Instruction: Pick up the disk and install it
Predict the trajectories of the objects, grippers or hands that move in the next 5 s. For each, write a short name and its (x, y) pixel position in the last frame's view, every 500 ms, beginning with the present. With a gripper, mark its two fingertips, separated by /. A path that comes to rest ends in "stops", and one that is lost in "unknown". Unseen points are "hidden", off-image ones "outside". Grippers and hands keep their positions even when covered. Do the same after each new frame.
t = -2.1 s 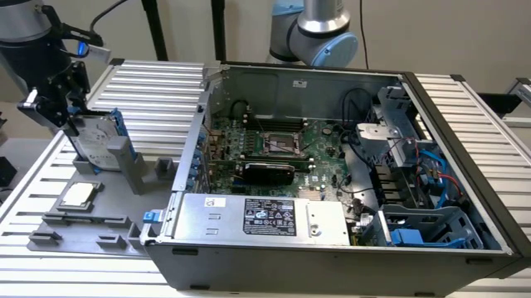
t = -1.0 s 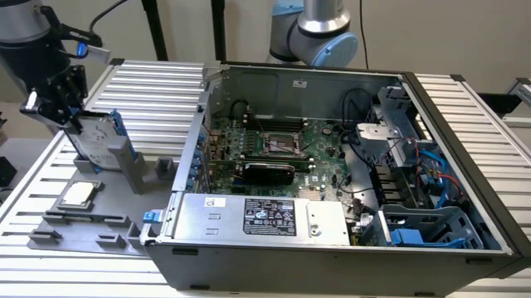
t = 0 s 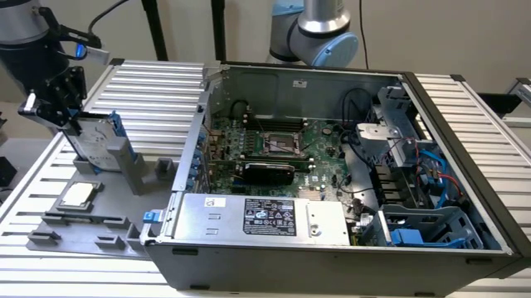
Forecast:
hard drive in blue caddy: (100, 142) (100, 142) (100, 142) (100, 142) (97, 136) (93, 130) (89, 124) (85, 117) (81, 106) (79, 96) (88, 87)
gripper: (79, 130)/(79, 130) (79, 130)/(79, 130) (79, 130)/(79, 130) (78, 130)/(78, 130) (76, 126)/(76, 126) (73, 120)/(73, 120) (69, 112)/(69, 112) (63, 102)/(63, 102) (57, 90)/(57, 90) (57, 78)/(57, 78) (66, 68)/(66, 68)

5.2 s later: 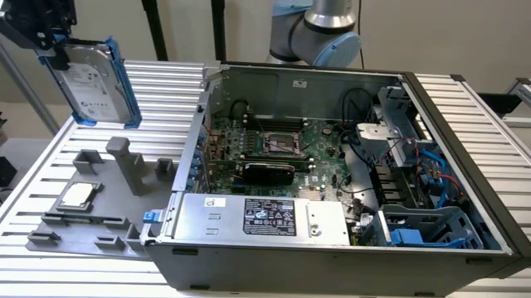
hard drive in blue caddy: (91, 83) (101, 72) (112, 62) (126, 55) (139, 48) (153, 45) (168, 46) (184, 47) (200, 49) (217, 51) (234, 53)
gripper: (71, 63)/(71, 63) (82, 53)/(82, 53) (93, 40)/(93, 40) (104, 27)/(104, 27) (118, 20)/(118, 20) (134, 19)/(134, 19) (151, 20)/(151, 20) (168, 22)/(168, 22) (185, 24)/(185, 24) (202, 27)/(202, 27) (220, 30)/(220, 30)

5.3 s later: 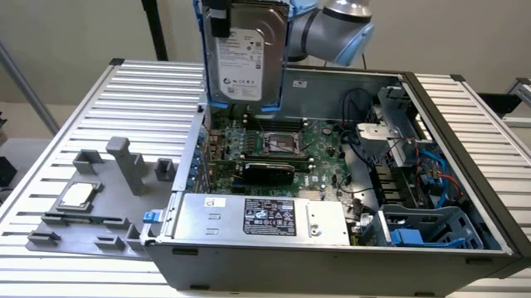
hard drive in blue caddy: (245, 55) (262, 58) (280, 62) (300, 67) (319, 73) (335, 78) (352, 87) (368, 97) (384, 107) (400, 116) (415, 127)
gripper: (231, 32)/(231, 32) (249, 35)/(249, 35) (267, 39)/(267, 39) (286, 43)/(286, 43) (305, 48)/(305, 48) (321, 55)/(321, 55) (339, 64)/(339, 64) (355, 73)/(355, 73) (371, 82)/(371, 82) (385, 92)/(385, 92) (400, 104)/(400, 104)

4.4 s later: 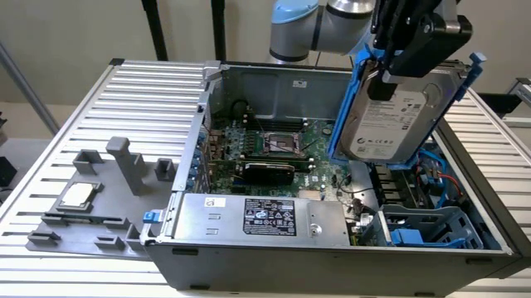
hard drive in blue caddy: (397, 114) (412, 125) (427, 137) (442, 149) (455, 155) (467, 161) (469, 161) (470, 162) (472, 163) (471, 165) (470, 168)
gripper: (382, 90)/(382, 90) (397, 101)/(397, 101) (411, 114)/(411, 114) (429, 126)/(429, 126) (448, 132)/(448, 132) (463, 138)/(463, 138) (466, 141)/(466, 141) (466, 141)/(466, 141) (466, 141)/(466, 141) (466, 142)/(466, 142) (466, 147)/(466, 147)

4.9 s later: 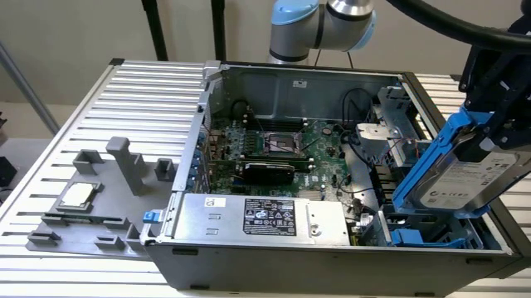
hard drive in blue caddy: (470, 167) (468, 172) (466, 175) (465, 177) (464, 178) (462, 180) (459, 183) (456, 186) (453, 189) (450, 193) (446, 196)
gripper: (466, 146)/(466, 146) (464, 151)/(464, 151) (462, 154)/(462, 154) (461, 155)/(461, 155) (460, 156)/(460, 156) (458, 159)/(458, 159) (456, 161)/(456, 161) (454, 164)/(454, 164) (451, 167)/(451, 167) (447, 171)/(447, 171) (444, 175)/(444, 175)

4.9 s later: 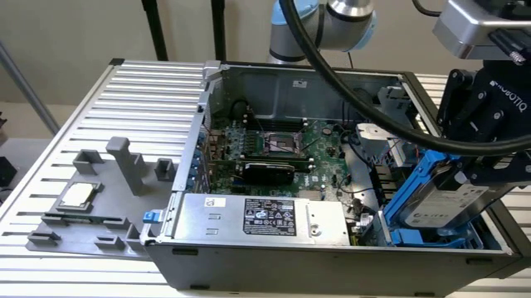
hard drive in blue caddy: (446, 195) (443, 199) (440, 202) (437, 205) (433, 209) (431, 211) (430, 212) (428, 214) stops
gripper: (445, 174)/(445, 174) (441, 177)/(441, 177) (438, 181)/(438, 181) (434, 185)/(434, 185) (430, 189)/(430, 189) (428, 191)/(428, 191) (426, 191)/(426, 191) (423, 192)/(423, 192) stops

